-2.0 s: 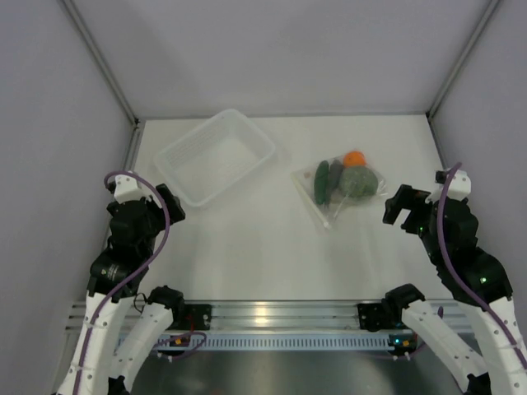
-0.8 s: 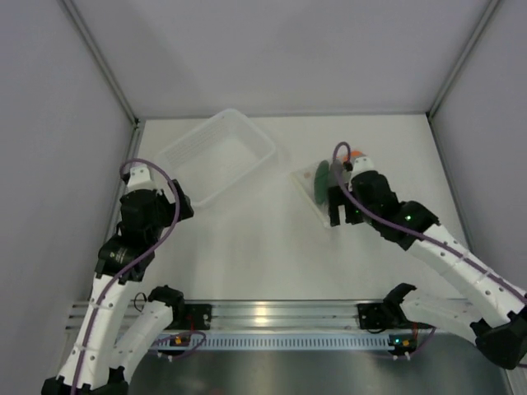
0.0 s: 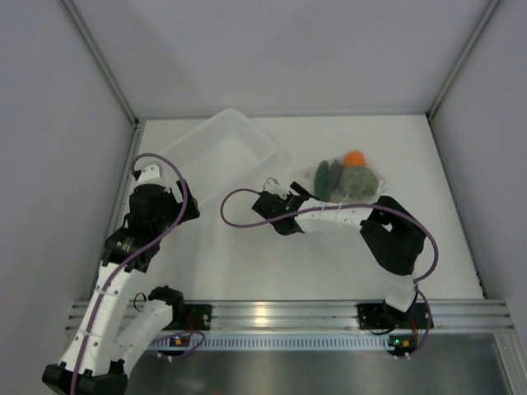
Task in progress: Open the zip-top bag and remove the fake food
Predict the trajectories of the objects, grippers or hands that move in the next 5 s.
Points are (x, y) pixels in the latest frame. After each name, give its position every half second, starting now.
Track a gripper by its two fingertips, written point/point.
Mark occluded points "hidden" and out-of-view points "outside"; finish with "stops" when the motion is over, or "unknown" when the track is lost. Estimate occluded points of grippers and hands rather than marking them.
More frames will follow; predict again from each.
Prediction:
clear polka-dot zip-top bag: (338, 186) (338, 186) (340, 186) (321, 201) (309, 221) (308, 227) (307, 233) (305, 231) (301, 227) (301, 233) (302, 242)
dark green toy cucumber: (321, 183) (321, 183) (324, 181) (310, 190) (297, 209) (296, 217) (298, 221) (292, 221) (286, 221) (284, 226) (284, 234)
toy orange: (354, 161) (354, 161) (354, 164) (314, 194) (292, 229) (290, 236) (288, 245) (289, 244) (283, 242) (281, 247) (280, 254)
round green toy melon: (358, 184) (358, 184) (360, 185) (332, 211) (323, 231) (325, 232) (327, 240) (326, 238) (321, 235) (322, 242) (325, 252)
robot's left gripper: (165, 210)/(195, 201) (166, 209)/(196, 201) (167, 209)/(197, 201) (197, 201)/(222, 201) (264, 165)/(282, 186) (301, 188)/(304, 220) (315, 203)/(317, 229) (316, 213)/(316, 214) (305, 210)/(305, 211) (299, 214)/(299, 215) (300, 225)/(300, 226)
robot's right gripper: (304, 216)/(317, 199) (315, 204)/(321, 195) (321, 194)/(321, 193) (318, 192)/(318, 191) (314, 206)/(314, 206) (314, 213)/(314, 213) (317, 213)/(318, 213) (319, 210)/(319, 210) (330, 213)/(347, 189) (352, 237)/(367, 209) (349, 252)/(354, 227)

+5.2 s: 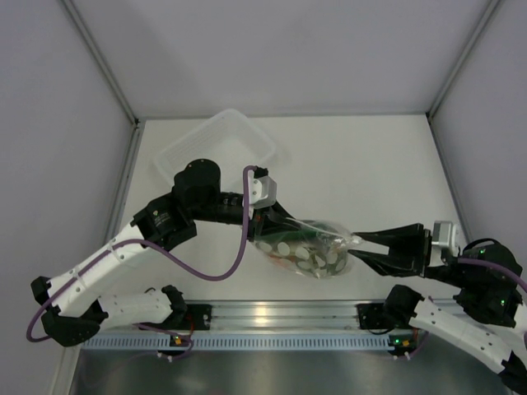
clear polka-dot zip-top bag: (303, 246) (302, 247) (318, 250) (317, 249) (308, 250) (312, 255) (313, 263) (314, 265) stops
grey toy fish: hidden hidden hidden (318, 248) hidden hidden hidden hidden hidden hidden (315, 263)
dark green toy cucumber: (284, 238) (284, 238) (297, 244) (296, 246) (291, 242) (297, 242) (297, 249) stops
toy orange: (280, 257) (282, 257) (312, 265) (323, 266) (306, 264) (303, 269) (303, 274) (305, 277) (305, 276) (304, 277) (309, 277)
round green toy melon: (326, 258) (326, 258) (343, 258) (344, 253) (327, 257) (324, 267) (326, 275) (328, 277) (328, 275) (329, 276) (335, 272)
robot's left gripper: (300, 226)/(300, 227) (300, 226)/(300, 227) (300, 218)/(300, 225) (302, 202)/(304, 234) (313, 212)/(315, 240) (308, 206)/(313, 240) (314, 214)/(316, 247) (319, 236)/(318, 245) (320, 234)/(319, 246) (321, 235)/(321, 239) (308, 238)/(308, 242)
robot's right gripper: (349, 248)/(352, 234) (347, 243)/(350, 232) (345, 229)/(345, 228) (316, 223)/(316, 223) (309, 227)/(309, 227) (314, 231)/(314, 230) (314, 242)/(314, 242) (315, 245)/(315, 244) (316, 243)/(316, 242) (318, 243)/(318, 243) (322, 241)/(322, 241)

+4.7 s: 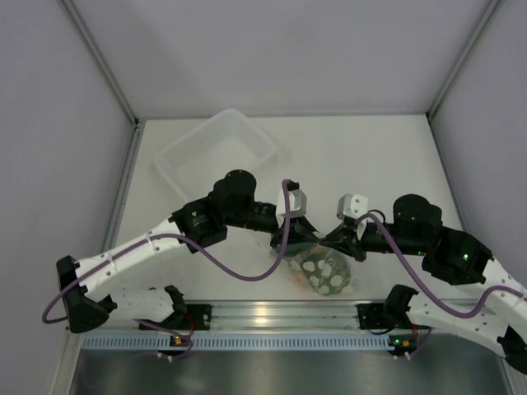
clear polka-dot zip-top bag: (315, 264) (319, 264) (332, 259) (342, 254) (338, 265) (335, 270) (336, 269) (336, 269) (321, 239) (278, 198) (280, 210)
grey toy fish: hidden (315, 263) (329, 259) (341, 253) (333, 264) (329, 269) (329, 268) (327, 268) (328, 244) (288, 198) (282, 215)
dark green toy cucumber: (296, 251) (297, 253) (312, 250) (325, 242) (321, 253) (317, 257) (317, 255) (314, 254) (310, 239) (278, 193) (285, 207)
toy orange: (304, 276) (314, 277) (326, 275) (336, 267) (333, 280) (330, 285) (328, 283) (324, 283) (318, 266) hidden (258, 232)
round green toy melon: (329, 274) (339, 271) (356, 266) (369, 261) (361, 274) (358, 279) (357, 277) (354, 279) (345, 249) (278, 186) (287, 201)
robot's left gripper: (319, 235)/(318, 239) (300, 238)/(300, 241) (279, 238)/(280, 241) (275, 232)/(276, 234) (279, 205)/(286, 236) (298, 211)/(303, 239) (302, 215)/(305, 240) (310, 234)/(310, 238) (306, 210)/(306, 210) (287, 181)/(287, 181) (278, 185)/(278, 185)
robot's right gripper: (319, 242)/(319, 241) (328, 241)/(328, 240) (348, 235)/(348, 235) (366, 228)/(366, 228) (349, 242)/(349, 242) (346, 246)/(347, 245) (346, 245)/(346, 245) (343, 246)/(343, 246) (343, 216)/(357, 204) (324, 202)/(344, 202) (305, 212)/(321, 213)

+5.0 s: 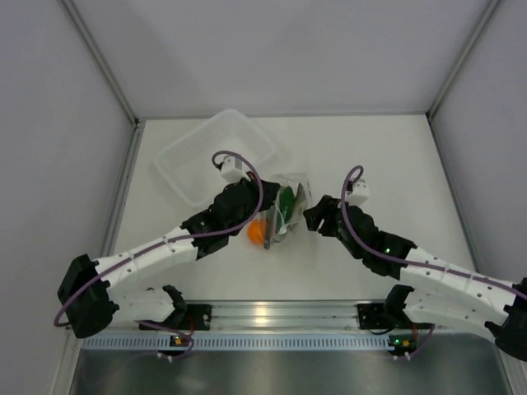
clear polka-dot zip-top bag: (280, 210) (281, 210) (285, 211) (303, 205) (298, 217) (285, 228) (280, 233) (287, 233) (290, 235) stops
grey toy fish: (282, 215) (284, 215) (289, 217) (310, 207) (303, 221) hidden hidden hidden hidden (296, 236) (293, 233)
dark green toy cucumber: (285, 207) (285, 208) (288, 207) (297, 202) (290, 220) (278, 235) (278, 243) (280, 245) stops
toy orange: (258, 232) (259, 232) (265, 233) (299, 233) (301, 249) (305, 253) (303, 256) (303, 260) (307, 264) (309, 268) (306, 272)
round green toy melon: (287, 201) (288, 201) (289, 200) (307, 194) (303, 209) (286, 221) hidden (287, 222) hidden hidden hidden
robot's left gripper: (278, 185)/(278, 185) (279, 186)/(279, 186) (268, 183)/(268, 183) (263, 190)/(263, 190) (256, 197)/(264, 195) (254, 193)/(264, 192) (261, 209)/(270, 207) (263, 216)/(277, 213) (275, 215)/(290, 212) (288, 216)/(291, 215) (291, 210)/(292, 210)
robot's right gripper: (305, 212)/(321, 213) (298, 206)/(311, 208) (316, 212)/(316, 212) (339, 188)/(339, 188) (324, 197)/(325, 197) (294, 195)/(294, 195) (285, 200)/(285, 200) (290, 204)/(290, 204) (289, 209)/(290, 209) (294, 212)/(295, 212) (295, 212)/(295, 212)

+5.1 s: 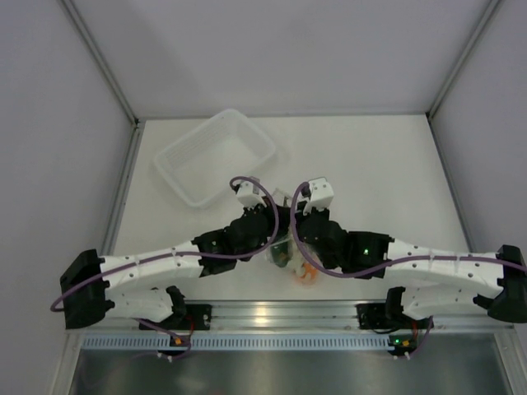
clear polka-dot zip-top bag: (292, 237) (285, 238) (279, 239) (279, 243) (281, 240) (285, 239) (294, 239) (298, 238) stops
grey toy fish: (292, 232) (285, 231) (276, 223) (270, 211) (246, 175) (223, 155) (206, 166) (197, 175) stops
dark green toy cucumber: (280, 249) (273, 249) (267, 249) (270, 250) (274, 247) (279, 246) (288, 247) (292, 247) (293, 247) (293, 248) (299, 248)
toy orange: (306, 272) (299, 274) (292, 277) (295, 279) (295, 279) (300, 278) (311, 275) (317, 274) (317, 274) (318, 273) (322, 273)
round green toy melon: hidden hidden (284, 237) (284, 239) (286, 236) (291, 235) (299, 233) (303, 232) (303, 232) (304, 232) (309, 231)
robot's left gripper: (291, 210)/(292, 209) (282, 212)/(283, 212) (275, 200)/(276, 200) (265, 188)/(266, 188) (235, 147)/(236, 147) (206, 105)/(207, 105) (194, 135)/(195, 135) (185, 156)/(188, 156) (179, 149)/(199, 146) (220, 133)/(244, 127) (286, 180)/(309, 183)
robot's right gripper: (296, 211)/(296, 211) (300, 205)/(300, 205) (286, 215)/(286, 215) (290, 214)/(290, 214) (296, 214)/(296, 213) (308, 211)/(308, 211) (317, 209)/(317, 209) (316, 210)/(316, 210) (316, 211)/(316, 211) (318, 210)/(319, 210) (324, 210)/(325, 210)

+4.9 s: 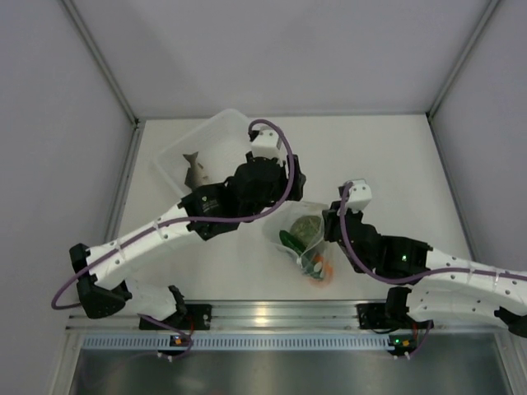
clear polka-dot zip-top bag: (301, 239) (307, 239) (311, 239) (314, 242) (317, 245) (320, 244) (322, 244) (325, 243) (330, 241) (333, 239) (334, 239)
dark green toy cucumber: (297, 248) (304, 250) (308, 252) (312, 255) (314, 257) (315, 258) (318, 257) (322, 257) (326, 257) (329, 257) (330, 257)
toy orange: (321, 273) (324, 274) (326, 274) (328, 274) (333, 274) stops
round green toy melon: (308, 231) (312, 232) (316, 232) (318, 233) (321, 235) hidden hidden (328, 235) hidden hidden hidden
robot's left gripper: (279, 174)/(303, 177) (300, 206)/(320, 211) (295, 231)/(313, 231) (297, 242)/(313, 241) (293, 246)/(315, 245) (310, 228)/(330, 229) (319, 226)/(337, 226) (323, 232)/(338, 231) (336, 231)/(349, 230) (350, 233)/(360, 232) (355, 233)/(356, 233)
robot's right gripper: (324, 210)/(325, 210) (329, 210)/(330, 210) (332, 211)/(332, 211) (333, 214)/(333, 214) (334, 216)/(335, 216) (331, 218)/(332, 218) (336, 219)/(336, 219) (346, 222)/(346, 222) (355, 222)/(355, 222) stops

